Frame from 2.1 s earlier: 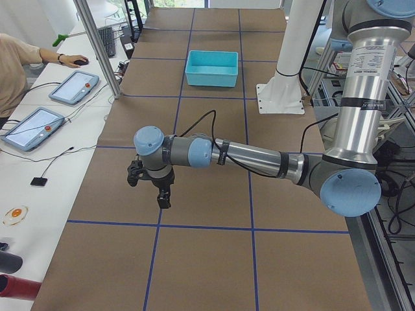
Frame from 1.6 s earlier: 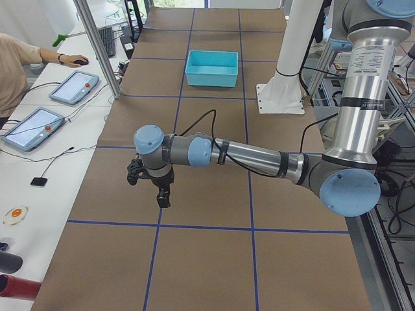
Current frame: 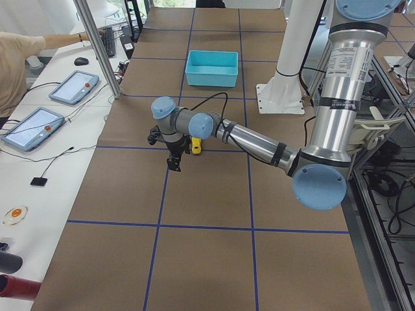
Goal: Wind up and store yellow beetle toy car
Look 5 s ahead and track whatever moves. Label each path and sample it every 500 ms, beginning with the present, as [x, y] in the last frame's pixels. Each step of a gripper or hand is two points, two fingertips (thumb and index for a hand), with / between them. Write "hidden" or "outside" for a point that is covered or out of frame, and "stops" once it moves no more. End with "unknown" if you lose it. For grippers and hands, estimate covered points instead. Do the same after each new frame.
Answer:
person's hand: [99, 39]/[106, 34] [101, 38]/[107, 34] [100, 41]/[106, 36] [92, 50]/[100, 45] [85, 59]/[93, 54] [81, 65]/[89, 60] [88, 57]/[95, 53] [92, 53]/[99, 49] outside outside outside
robot's left gripper: [179, 169]/[188, 153] [186, 140]/[198, 130] [198, 127]/[212, 122] [194, 127]/[210, 127] [190, 130]/[206, 132] [188, 135]/[204, 136] [189, 138]/[205, 138] [189, 139]/[205, 139] [189, 141]/[204, 141] [192, 142]/[201, 142] [189, 133]/[198, 134]

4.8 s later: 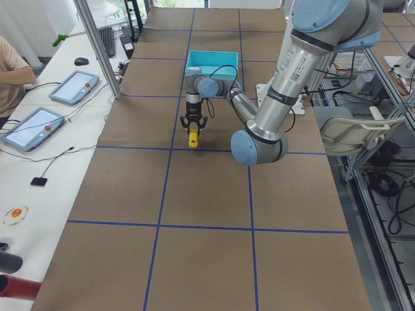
yellow beetle toy car: [193, 138] [194, 137] [195, 137] [195, 139] [196, 141] [195, 143] [194, 145] [194, 147] [195, 150] [195, 152] [196, 154]
robot's left gripper: [190, 137]/[199, 137] [190, 129]/[199, 130] [192, 132]/[200, 133] [193, 134]/[202, 135] [192, 136]/[201, 137] [191, 139]/[200, 140] [190, 141]/[199, 141] [190, 141]/[199, 142] [191, 145]/[200, 146] [192, 148]/[201, 149] [192, 151]/[201, 151]

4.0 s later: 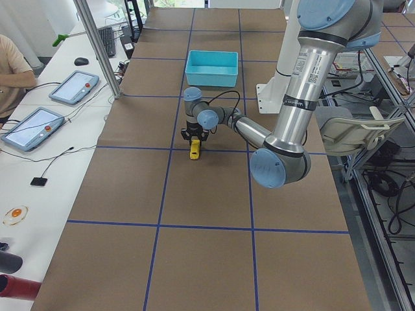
yellow beetle toy car: [195, 150] [195, 152] [196, 154] [196, 157] [195, 159] [195, 161] [196, 163] [196, 165] [197, 153] [201, 117] [203, 106]
robot's left gripper: [191, 145]/[200, 145] [192, 148]/[201, 149] [192, 151]/[201, 151] [191, 153]/[200, 154] [191, 155]/[200, 156] [192, 156]/[201, 157] [192, 159]/[201, 160] [192, 161]/[201, 162] [189, 161]/[204, 163] stops

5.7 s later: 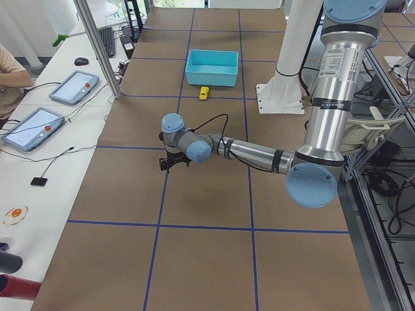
robot's left gripper: [173, 168]/[190, 164] [163, 195]/[179, 181] [161, 226]/[171, 205] [164, 237]/[166, 212] [162, 234]/[165, 209] [162, 232]/[165, 207] stops
robot's right gripper: [208, 7]/[209, 1] [206, 8]/[206, 2] [198, 17]/[194, 10] [195, 35]/[185, 29] [212, 61]/[198, 59] [214, 81]/[200, 80] [211, 88]/[197, 87] [210, 90]/[197, 89] [210, 94]/[197, 93] [209, 96]/[201, 96] [208, 95]/[201, 95]

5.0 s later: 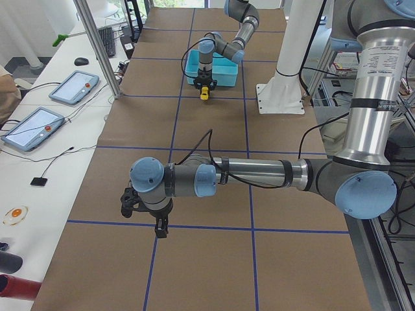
yellow beetle toy car: [205, 93] [203, 65] [204, 55] [208, 56] [209, 61] [210, 65] [211, 68] stops
robot's right gripper: [208, 96]/[201, 95] [207, 74]/[199, 73] [207, 50]/[199, 49] [211, 60]/[204, 59] [215, 66]/[208, 66] [215, 72]/[209, 72] [216, 72]/[209, 73] [219, 71]/[206, 71] [213, 56]/[199, 54] [199, 26]/[188, 20] [194, 5]/[191, 0]

